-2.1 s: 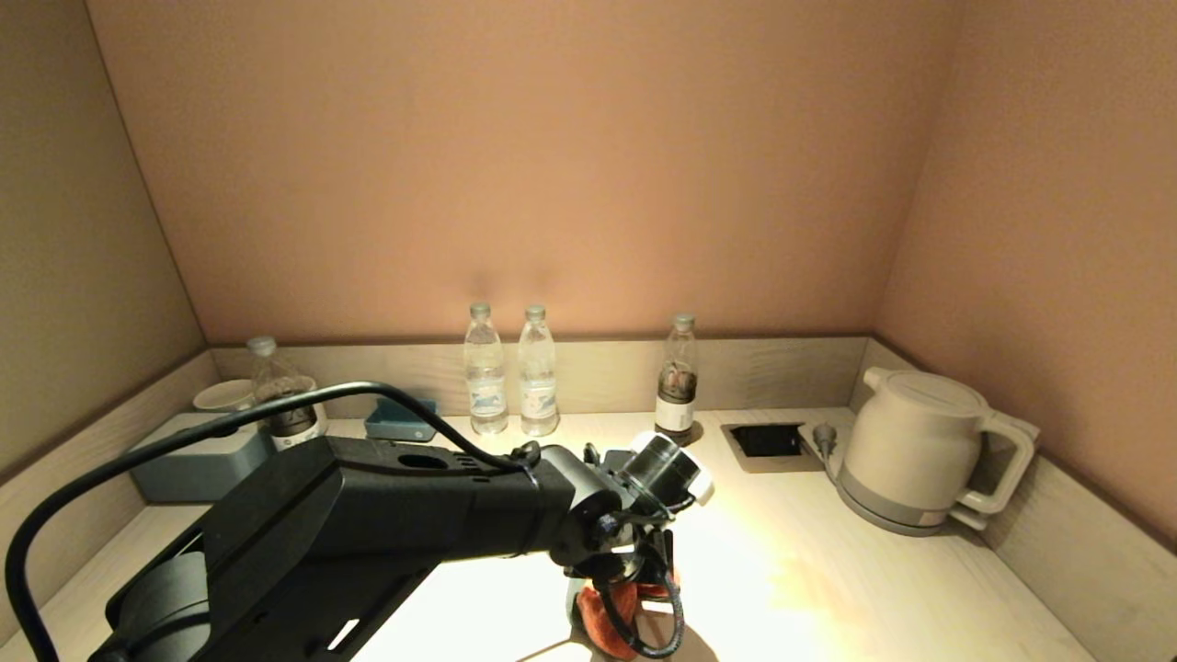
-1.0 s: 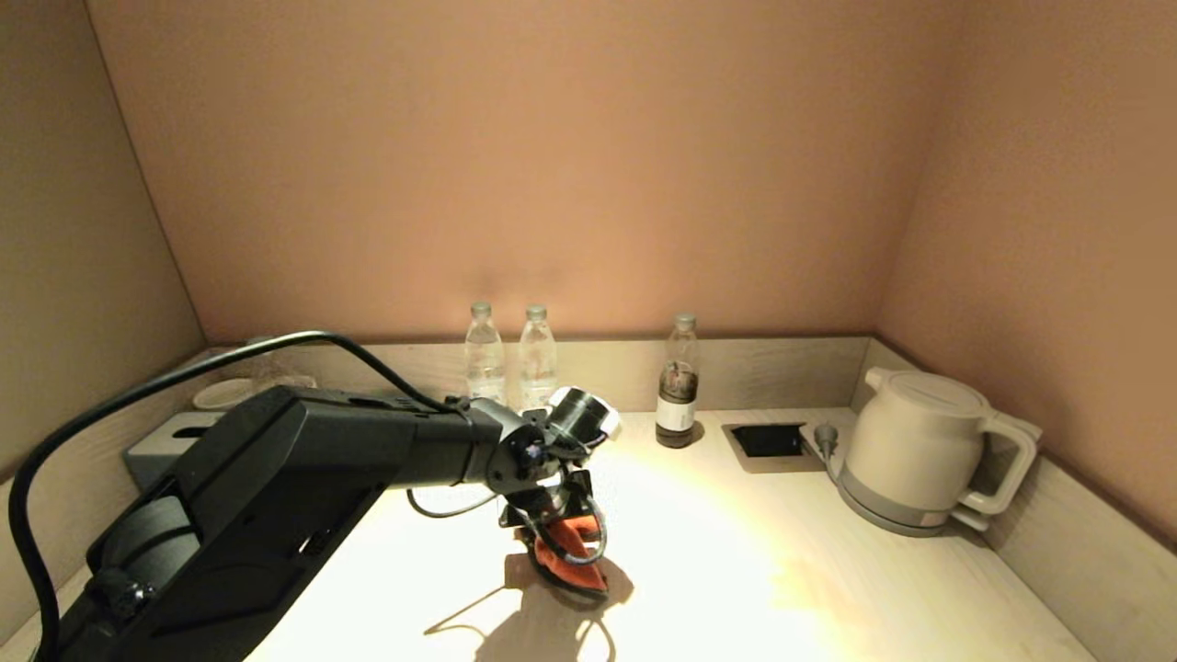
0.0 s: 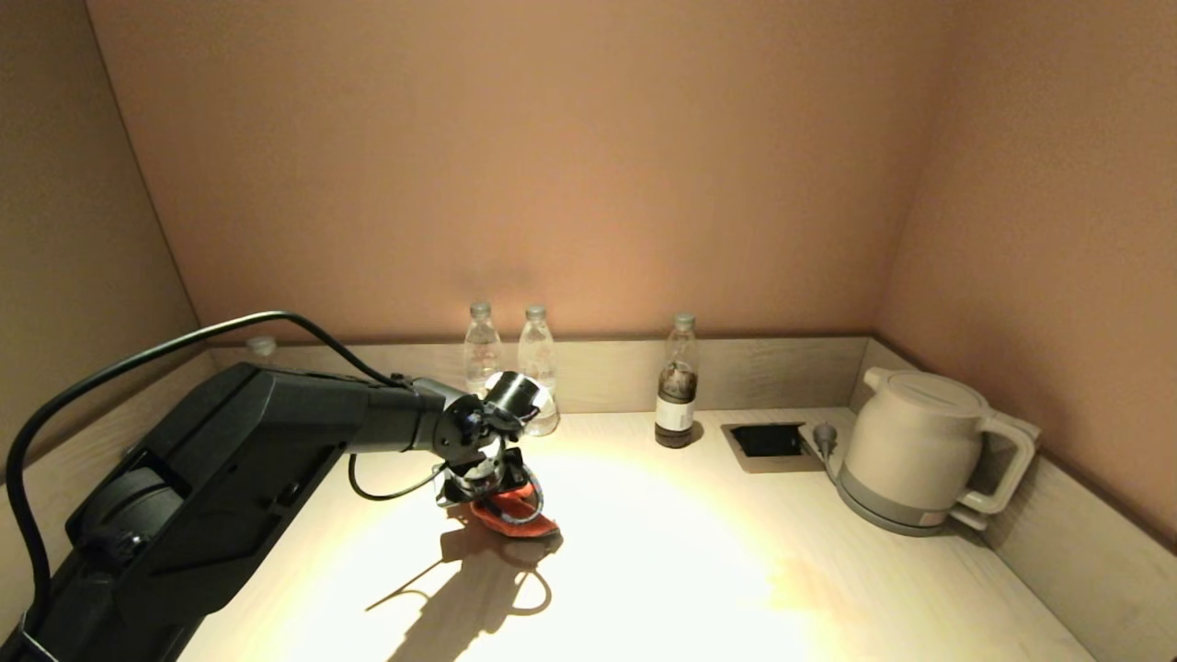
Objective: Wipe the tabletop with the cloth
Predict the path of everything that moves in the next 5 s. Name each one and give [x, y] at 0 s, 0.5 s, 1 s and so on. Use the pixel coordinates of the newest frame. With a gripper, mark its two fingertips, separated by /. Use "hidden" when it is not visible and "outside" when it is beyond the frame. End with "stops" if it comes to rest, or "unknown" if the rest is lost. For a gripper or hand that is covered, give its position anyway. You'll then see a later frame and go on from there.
orange cloth: [509, 509] [511, 553] [563, 578] [608, 595] [632, 600] stops
robot's left gripper: [485, 482]/[488, 481] [492, 540]/[496, 539] [562, 580]/[566, 581] [647, 578]/[651, 579] [644, 567]/[670, 569] [600, 509]/[673, 510] [437, 336]/[532, 315] [179, 257]/[301, 231] [9, 274]/[18, 271] outside outside

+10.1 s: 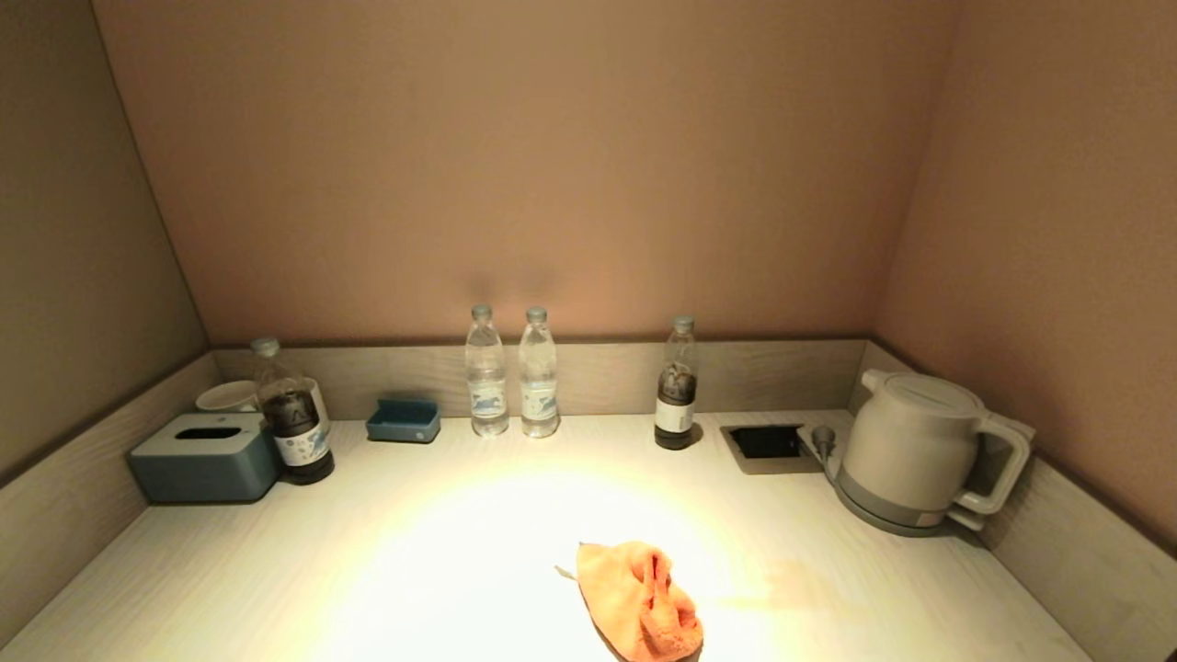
orange cloth: [638, 601] [638, 601] [638, 601] [638, 601] [638, 601] [638, 601] [638, 601] [638, 601] [638, 601] [666, 599] [721, 597]
robot's right gripper: outside outside [874, 439]/[875, 439] [705, 484]/[706, 484] [669, 518]/[681, 519] [619, 579]/[678, 573] [593, 593]/[668, 581] [585, 584]/[651, 575] [612, 579]/[618, 578] [635, 593]/[642, 592] [714, 584]/[720, 584]

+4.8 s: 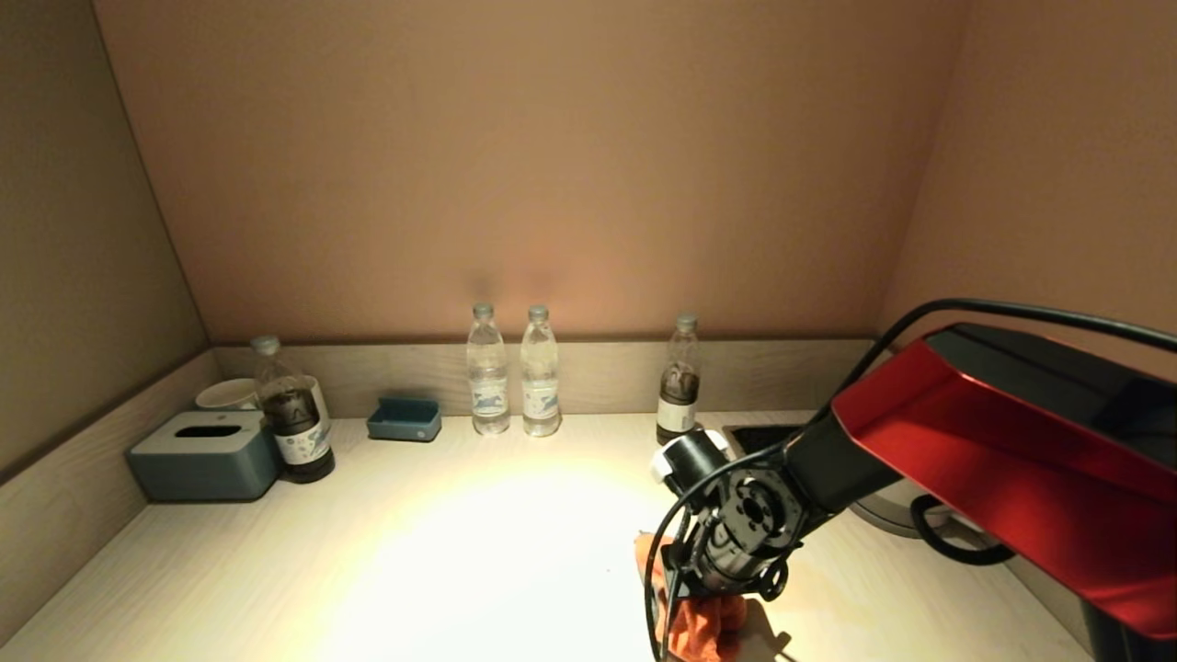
orange cloth: [690, 598] [768, 595] [847, 598] [900, 620] [890, 638] [832, 638] [759, 627] [685, 617] [669, 609] [759, 595] [848, 605]
robot's right gripper: [685, 586]/[692, 586] [758, 581]/[764, 581] [839, 575]/[846, 575] [892, 607]/[898, 607] [889, 644]/[896, 643] [806, 626]/[813, 625] [710, 591]/[716, 589] [650, 589]/[656, 587] [656, 588]/[662, 587] [754, 575]/[760, 575] [860, 568]/[866, 569]

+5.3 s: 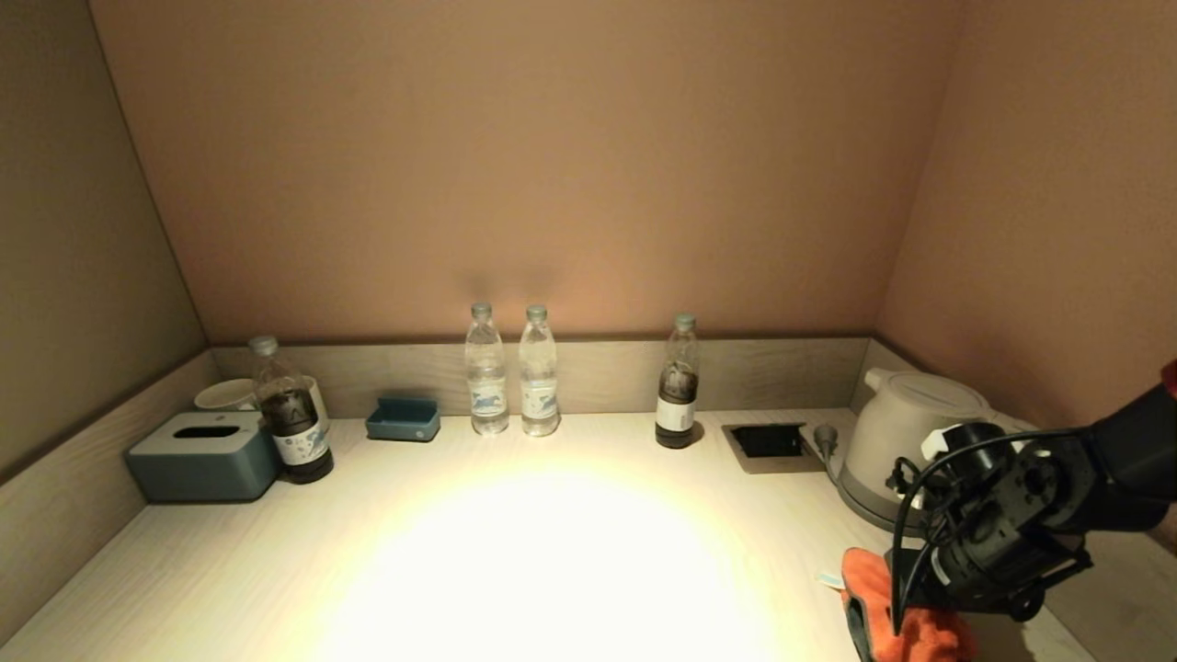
orange cloth: [907, 612] [917, 628] [886, 630] [814, 622] [738, 607] [721, 586] [729, 572] [733, 575] stops
robot's right gripper: [891, 590]/[897, 590] [911, 623]/[917, 623] [871, 621]/[877, 621] [778, 604]/[784, 602] [696, 565]/[702, 564] [693, 514]/[700, 514] [709, 496]/[715, 496] [694, 498]/[742, 499] [700, 469]/[774, 473] [747, 488]/[843, 489] [730, 528]/[825, 527]

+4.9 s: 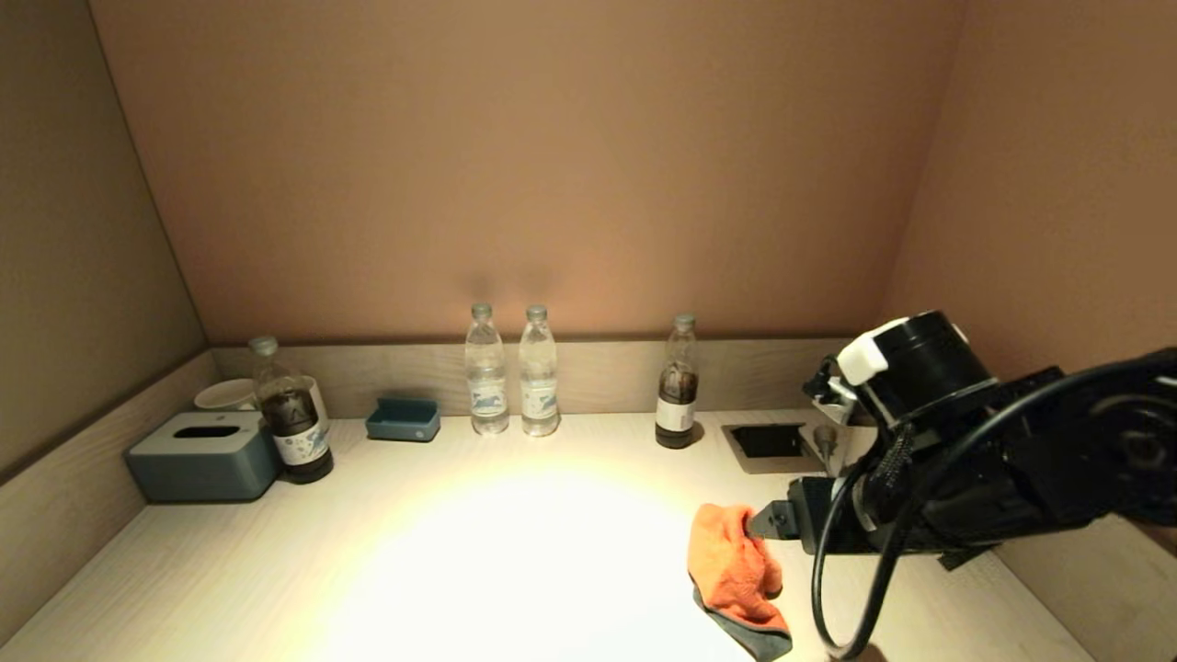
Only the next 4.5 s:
orange cloth: [738, 577] [738, 577] [738, 578] [738, 580] [741, 581] [757, 584] [829, 592] [900, 603] [962, 612] [951, 614]
robot's right gripper: [739, 518]/[836, 517] [705, 538]/[795, 537] [679, 530]/[760, 530] [678, 541]/[753, 541] [708, 546]/[727, 546] [746, 556]/[752, 556] [828, 569]/[834, 570] [923, 588]/[930, 590] [959, 602]/[966, 603] [929, 607]/[935, 607]

